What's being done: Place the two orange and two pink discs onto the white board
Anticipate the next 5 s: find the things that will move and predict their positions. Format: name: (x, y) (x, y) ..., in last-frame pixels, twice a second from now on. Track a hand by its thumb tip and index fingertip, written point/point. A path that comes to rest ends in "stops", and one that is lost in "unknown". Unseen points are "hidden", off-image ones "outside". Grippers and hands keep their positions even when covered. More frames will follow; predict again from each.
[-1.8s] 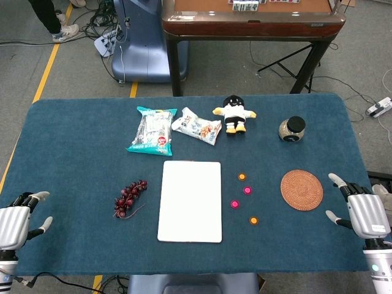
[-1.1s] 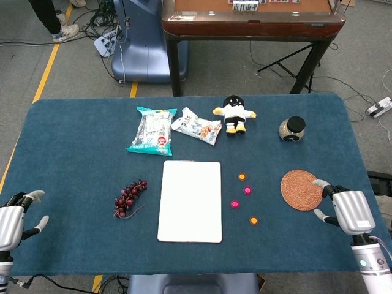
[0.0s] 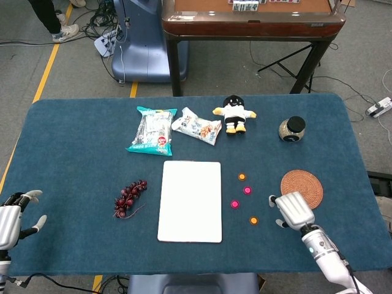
orange disc: (254, 221) (254, 221) (254, 221) (254, 221) (254, 221) (248, 220) (233, 220) (217, 223) (212, 225) stops
left robot hand: (45, 216)/(42, 192) (45, 216)/(42, 192) (45, 216)/(42, 192) (45, 216)/(42, 192) (45, 216)/(42, 192) (45, 216)/(42, 192) (44, 216)/(40, 192) (39, 215)/(34, 191) (35, 214)/(30, 190) stops
right robot hand: (277, 221)/(272, 205) (269, 226)/(262, 211) (261, 228)/(255, 214) (258, 227)/(252, 215) (256, 226)/(252, 215) (251, 225)/(246, 215) (236, 225)/(231, 215) (221, 227)/(213, 217) (217, 224)/(207, 212) (228, 204)/(219, 189) (241, 184)/(235, 170)

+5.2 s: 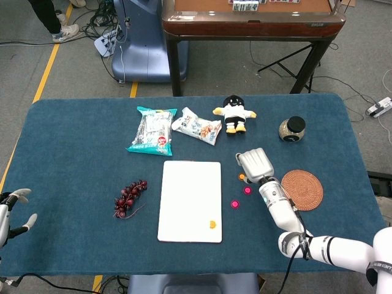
orange disc: (242, 177) (242, 177) (242, 177) (242, 177) (242, 177) (242, 177) (242, 178) (235, 182) (219, 196) (206, 212) (196, 220)
left robot hand: (36, 214)/(31, 190) (35, 214)/(30, 190) (35, 214)/(29, 190) (35, 214)/(29, 190) (35, 214)/(29, 190) (35, 214)/(29, 190) (35, 214)/(29, 190) (35, 214)/(29, 190) (33, 214)/(26, 190) (31, 213)/(24, 190) (28, 213)/(21, 190)
right robot hand: (245, 179)/(239, 164) (246, 179)/(241, 165) (246, 181)/(242, 168) (245, 182)/(241, 169) (245, 183)/(242, 170) (244, 183)/(242, 171) (244, 183)/(242, 173) (238, 186)/(235, 177) (222, 201)/(218, 190) (210, 217)/(204, 207) (201, 224)/(194, 215)

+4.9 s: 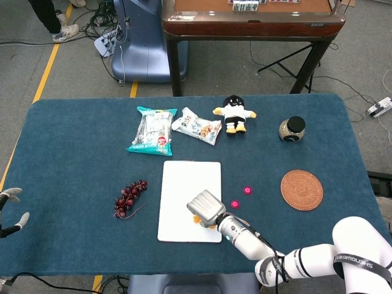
pink disc: (235, 204) (235, 204) (235, 204) hidden (235, 204) (235, 204) (235, 204) (234, 204) (234, 203) (225, 200) (212, 190)
right robot hand: (202, 223)/(195, 214) (200, 228)/(190, 217) (206, 219)/(195, 205) (227, 204)/(219, 190) (236, 206)/(229, 192) (239, 209)/(232, 196) (240, 210)/(233, 198) (238, 209)/(232, 198) (236, 208)/(232, 198) (227, 205)/(222, 195) (215, 195)/(209, 186)

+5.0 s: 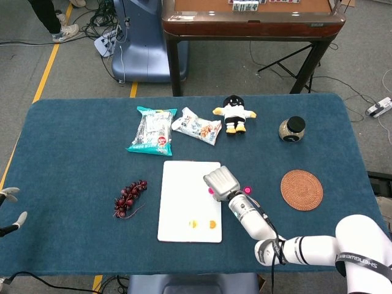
pink disc: (247, 190) (247, 190) hidden hidden (247, 190) (247, 190) (247, 190) (246, 191) (237, 191) (216, 189) (198, 189)
right robot hand: (215, 195)/(209, 186) (214, 195)/(206, 182) (230, 192)/(222, 177) (246, 193)/(240, 178) (251, 195)/(246, 182) (251, 196)/(246, 184) (250, 196)/(246, 185) (248, 196)/(244, 185) (240, 195)/(236, 185) (220, 194)/(214, 184) (202, 195)/(197, 184)

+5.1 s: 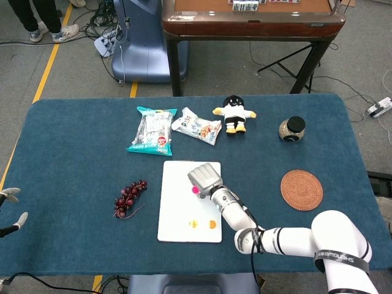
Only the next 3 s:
left robot hand: (26, 213)/(20, 190) (27, 213)/(20, 190) (29, 214)/(22, 191) (36, 214)/(31, 191) (50, 216)/(48, 193) (54, 218)/(52, 195) (56, 219)/(54, 195)
right robot hand: (199, 195)/(194, 184) (196, 194)/(189, 182) (204, 193)/(193, 176) (237, 187)/(231, 169) (294, 190)/(292, 170) (330, 205)/(333, 184) (338, 208)/(344, 187)

